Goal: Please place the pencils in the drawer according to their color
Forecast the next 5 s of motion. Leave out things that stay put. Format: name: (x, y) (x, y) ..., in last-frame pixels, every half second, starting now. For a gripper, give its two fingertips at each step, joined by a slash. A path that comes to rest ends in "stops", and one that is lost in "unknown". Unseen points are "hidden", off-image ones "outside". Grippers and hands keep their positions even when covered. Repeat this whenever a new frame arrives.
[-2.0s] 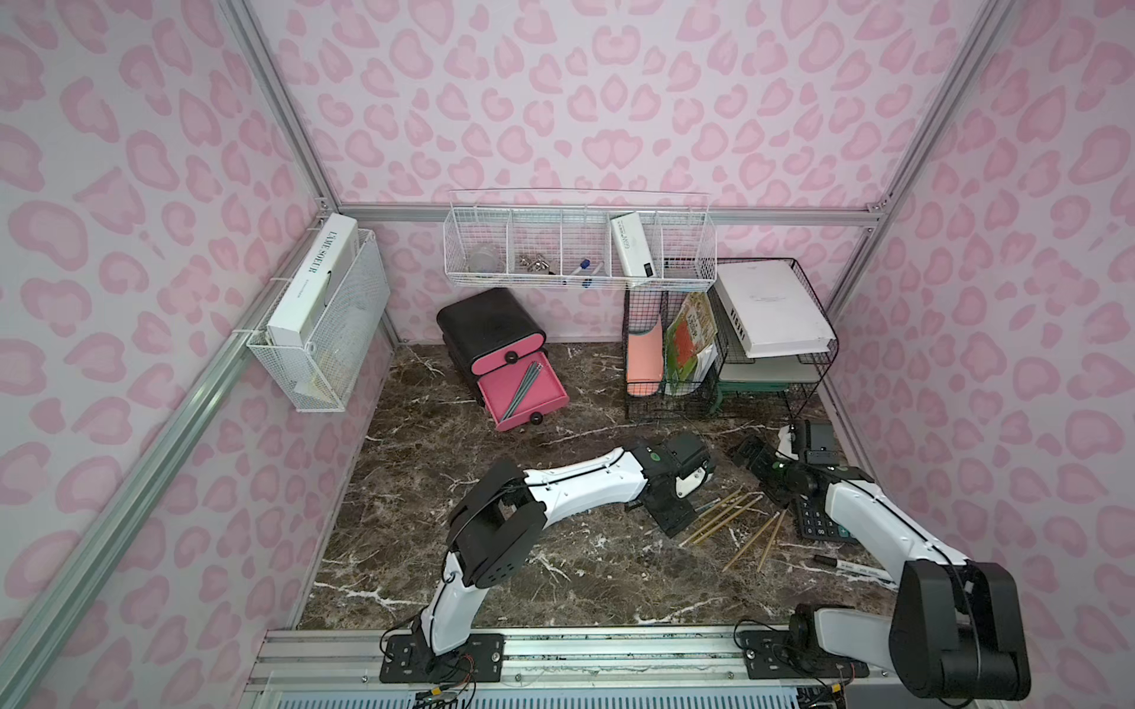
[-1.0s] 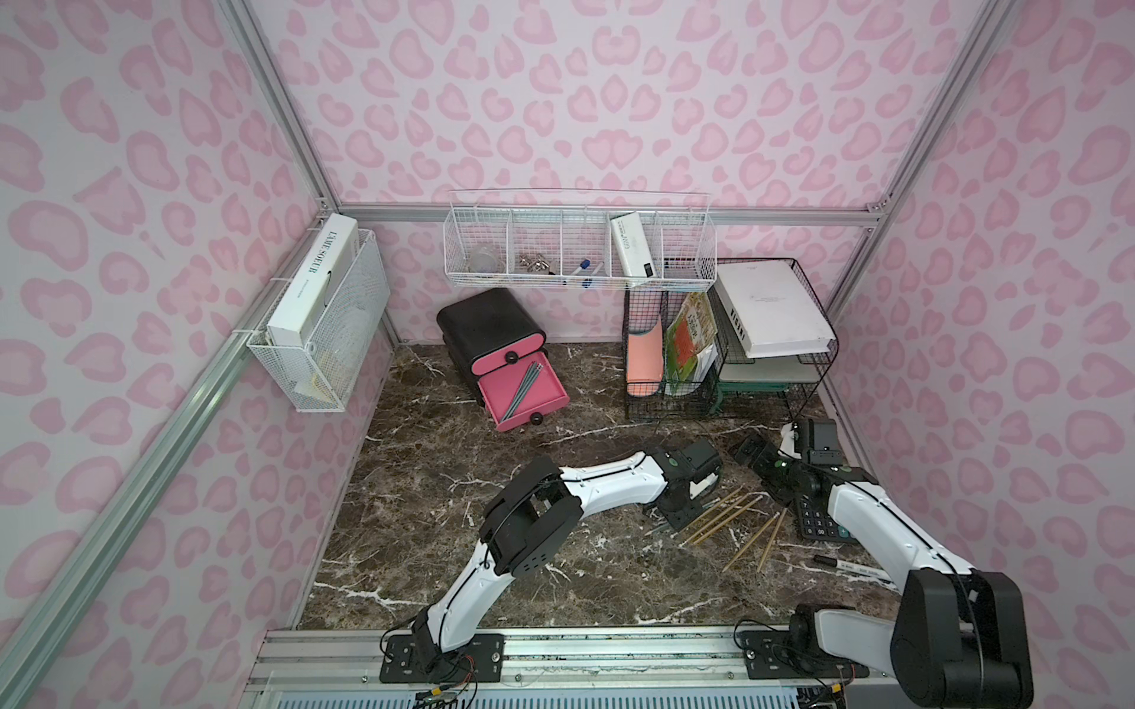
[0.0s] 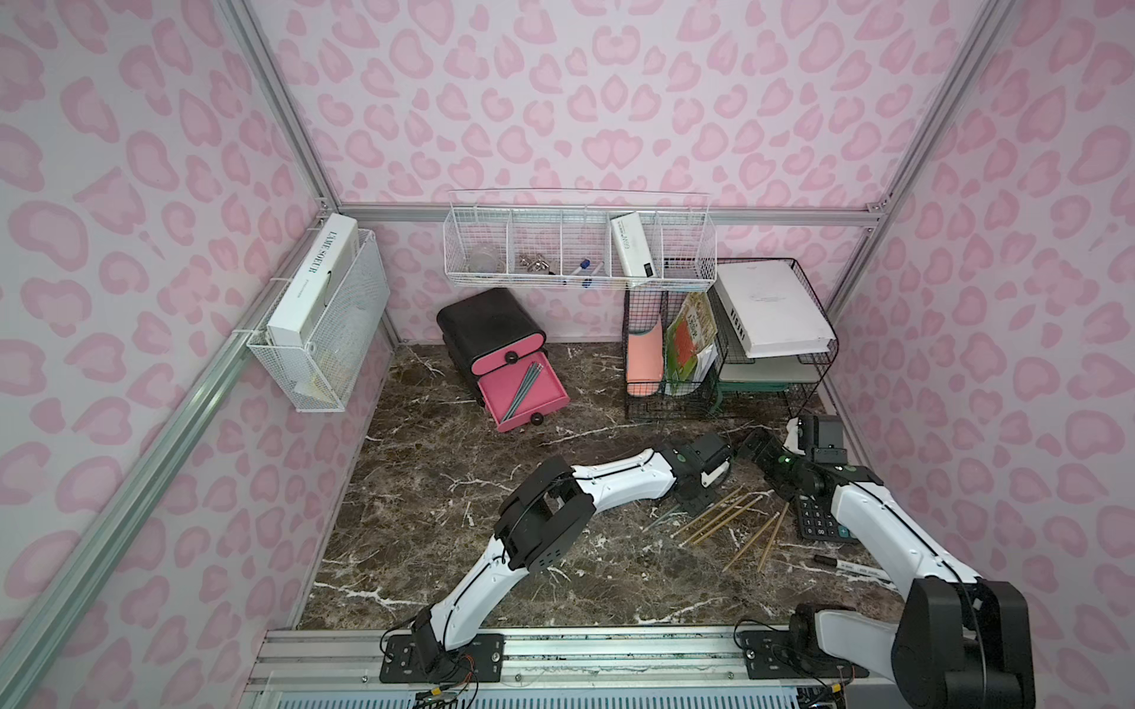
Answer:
green pencil: (677, 507) (664, 500) (635, 486) (597, 438) hidden hidden hidden (525, 388) (523, 394) stops
left gripper: (692, 510)/(701, 505) (678, 505)/(685, 499) (648, 492)/(655, 487) (610, 436)/(617, 430) (571, 394)/(578, 388) (552, 385)/(559, 380) (542, 387)/(550, 382) (532, 388)/(540, 384) (528, 375)/(544, 369) (545, 370)/(557, 350) (505, 360)/(513, 342)
right gripper: (740, 447)/(757, 431) (739, 446)/(756, 430) (736, 445)/(754, 429) (719, 446)/(737, 430) (691, 447)/(709, 430) (680, 446)/(698, 428) (678, 445)/(696, 427) (676, 444)/(694, 426) (674, 443)/(692, 425) (652, 443)/(671, 425) (585, 433)/(601, 417)

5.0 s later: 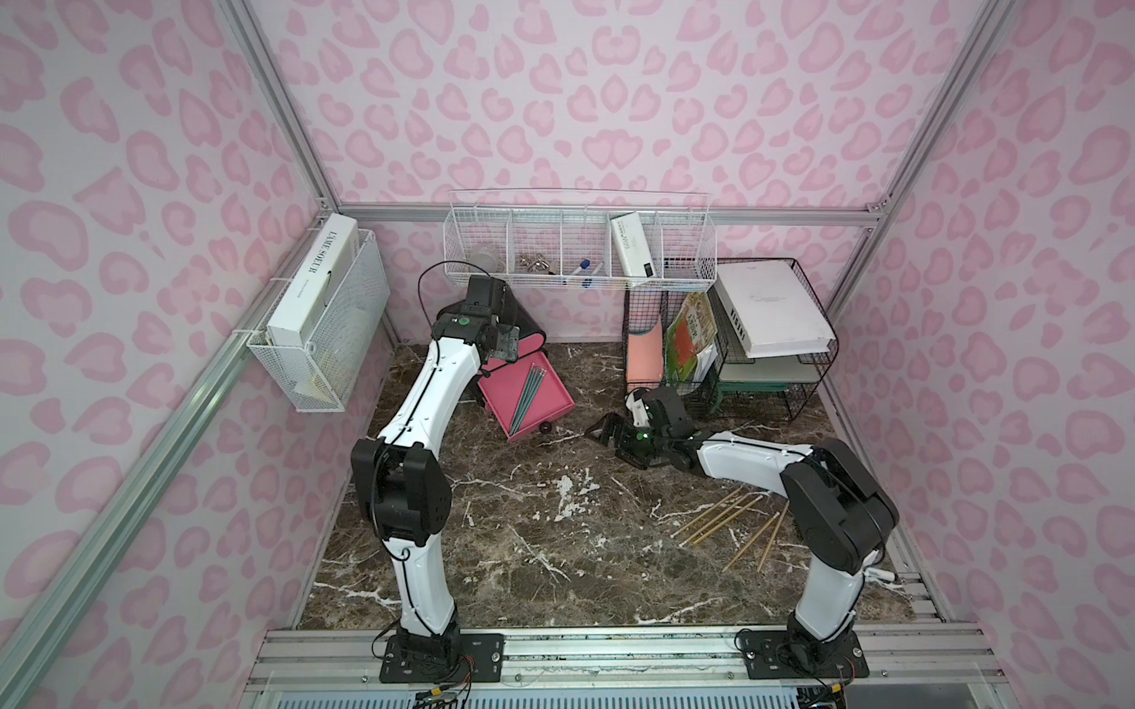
pink drawer with black knob: (527, 395) (523, 392) (519, 388) (513, 378) (507, 370) stops
left gripper: (505, 360)/(514, 342) (494, 355)/(502, 338) (483, 351)/(491, 333) stops
right gripper: (587, 434)/(603, 418) (560, 419)/(573, 404) (532, 403)/(542, 389) (514, 384)/(523, 372) (516, 374)/(524, 362) (541, 381)/(548, 370) (530, 381)/(537, 372) (527, 379)/(532, 370) (524, 370)/(529, 362) (529, 383)/(535, 371) (531, 407)/(538, 391)

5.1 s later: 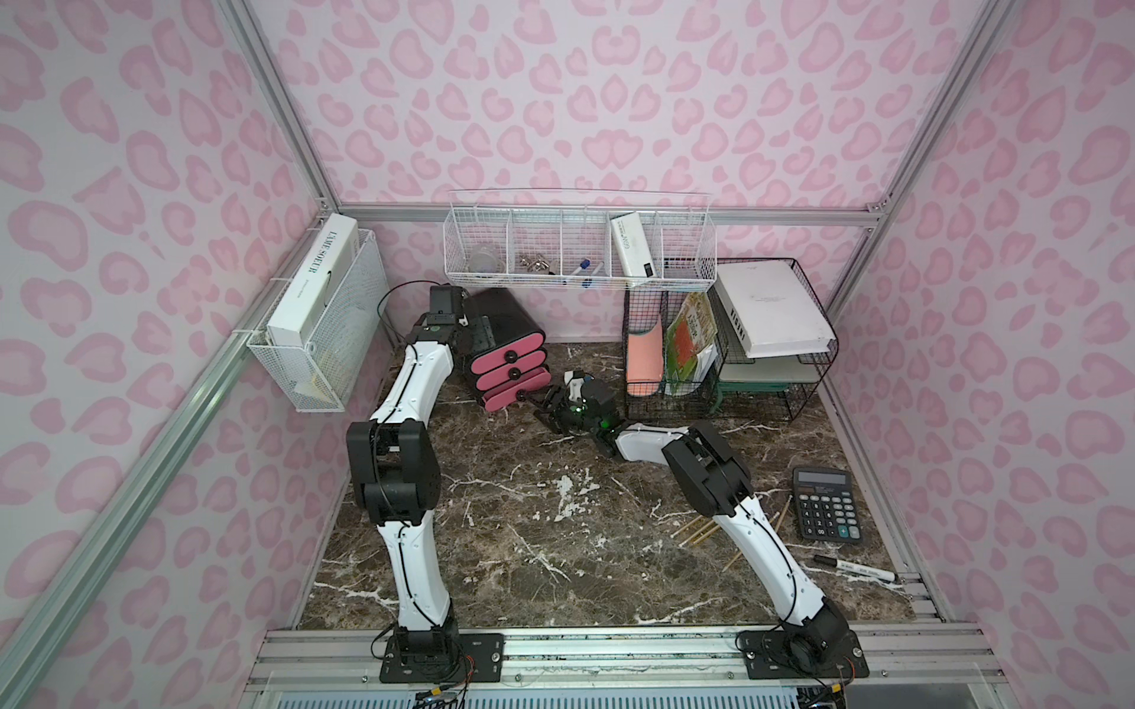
pink drawer with black knob: (511, 383) (511, 383) (511, 383) (511, 383) (511, 383) (513, 386) (519, 393) (525, 402) stops
left gripper: (482, 353)/(490, 335) (482, 354)/(490, 336) (482, 354)/(490, 337) (482, 354)/(490, 337) (482, 354)/(490, 337) (482, 354)/(490, 337) (482, 354)/(490, 337) (482, 354)/(490, 337) (480, 357)/(488, 340) (521, 386)/(530, 368) (575, 434)/(588, 415)
right gripper: (530, 411)/(537, 395) (520, 402)/(527, 389) (519, 399)/(526, 391) (523, 402)/(528, 394) (519, 398)/(524, 392) (521, 401)/(526, 396) (529, 413)/(534, 407) (539, 426)/(544, 418) (562, 435)/(558, 412) (614, 428)/(617, 406) (676, 425)/(690, 408)

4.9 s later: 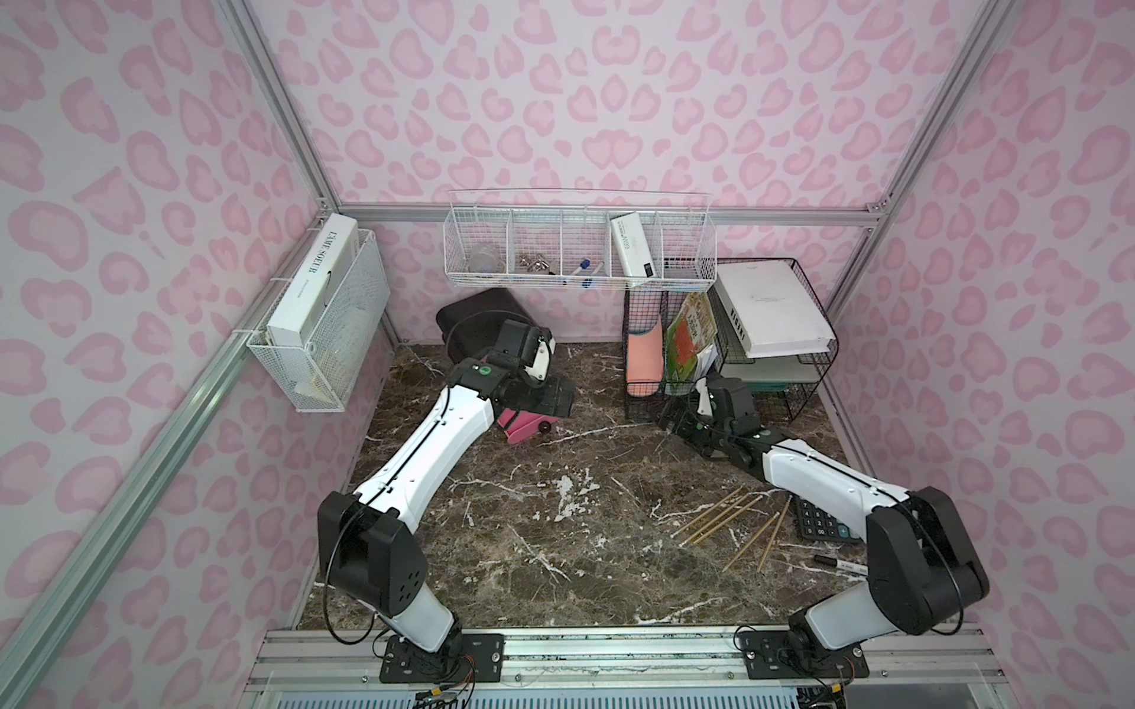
yellow pencil: (708, 514) (708, 514) (708, 514) (708, 514) (708, 514) (708, 514) (708, 513) (699, 503) (684, 487) (669, 471) (634, 450)
left gripper: (562, 415)/(573, 395) (624, 502)/(642, 485) (666, 544)/(686, 527) (676, 540)/(695, 525) (673, 539)/(691, 526) (671, 541)/(687, 530) (673, 540)/(682, 533) (668, 532)/(675, 527) (658, 522)/(665, 517) (648, 511)/(655, 506) (616, 490)/(624, 485)
right gripper: (661, 420)/(674, 402) (714, 445)/(732, 429) (729, 458)/(748, 442) (731, 460)/(751, 444) (732, 462)/(752, 445) (734, 463)/(753, 445) (734, 463)/(754, 445) (735, 461)/(754, 443) (736, 459)/(756, 441) (737, 456)/(757, 439) (725, 454)/(745, 437)

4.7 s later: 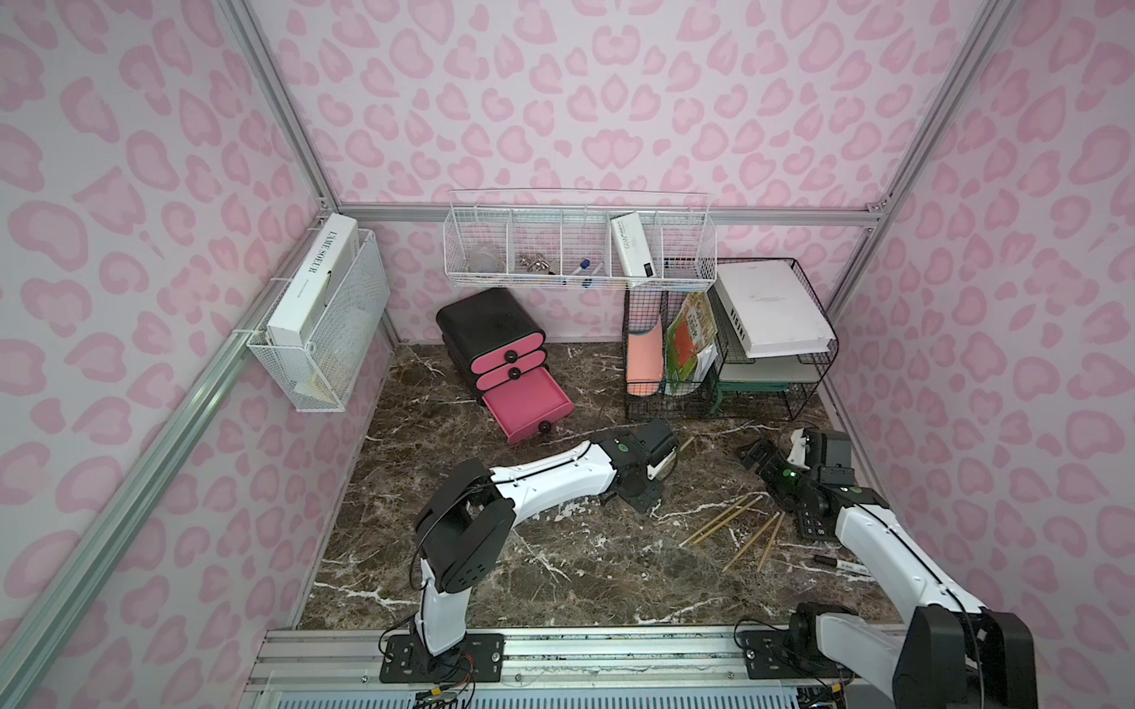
yellow pencil: (663, 464) (615, 440) (567, 416) (529, 397) stops
left gripper: (644, 507)/(651, 502) (598, 478)/(606, 474) (553, 450)/(561, 447) (517, 428)/(525, 426) (516, 428)/(525, 426) (512, 424)/(525, 425) (508, 418)/(527, 420) (511, 416)/(533, 418) (548, 447)/(571, 445) (627, 514)/(650, 504) (677, 560)/(700, 545)
right gripper: (738, 456)/(757, 438) (717, 454)/(736, 437) (696, 452)/(715, 435) (679, 450)/(699, 434) (680, 450)/(699, 434) (681, 450)/(701, 434) (682, 450)/(701, 434) (687, 450)/(707, 434) (703, 451)/(722, 435) (727, 453)/(746, 437) (743, 454)/(762, 438)

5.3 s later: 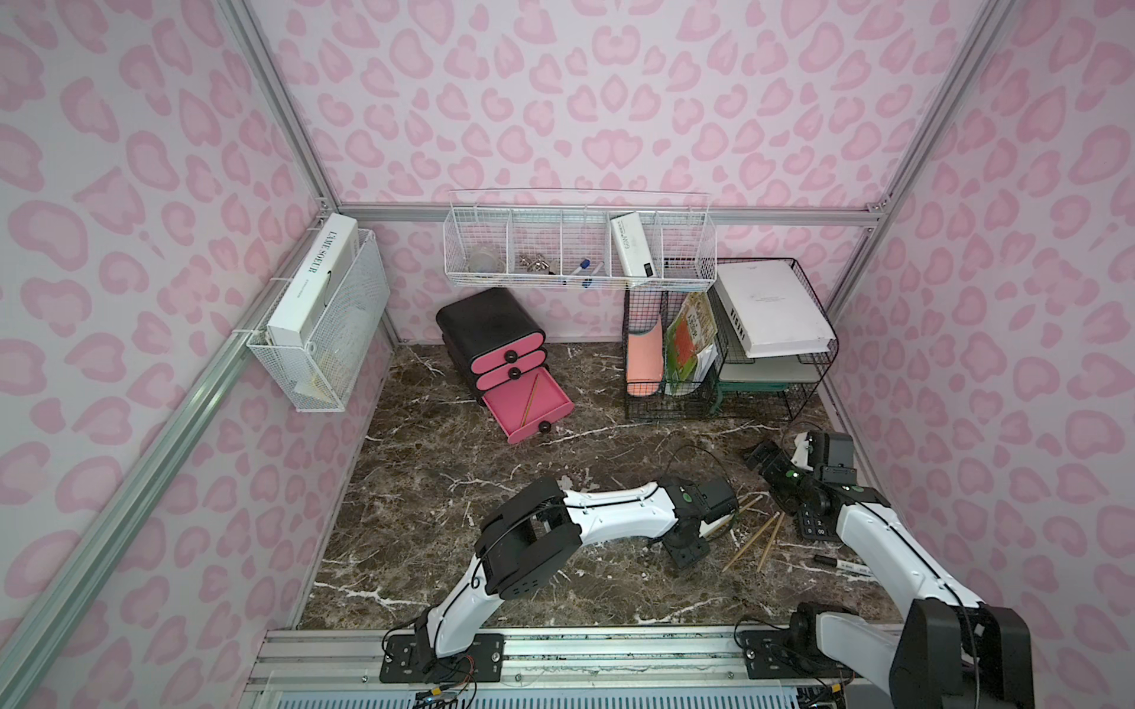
yellow pencil: (715, 521) (715, 521) (720, 521) (717, 520) (700, 509) (668, 487) (625, 458) (570, 426) (537, 403) stops
left gripper: (681, 567)/(704, 553) (688, 562)/(706, 551) (686, 561)/(696, 555) (686, 557)/(694, 552) (674, 543)/(683, 538) (646, 518)/(655, 513) (608, 489)/(617, 486) (557, 455)/(566, 453) (521, 433)/(530, 433) (515, 429)/(526, 429) (511, 422)/(528, 424)
right gripper: (745, 454)/(764, 438) (745, 454)/(764, 438) (745, 453)/(764, 437) (745, 452)/(764, 436) (745, 451)/(764, 435) (743, 449)/(763, 433) (734, 449)/(754, 433) (719, 445)/(739, 429) stops

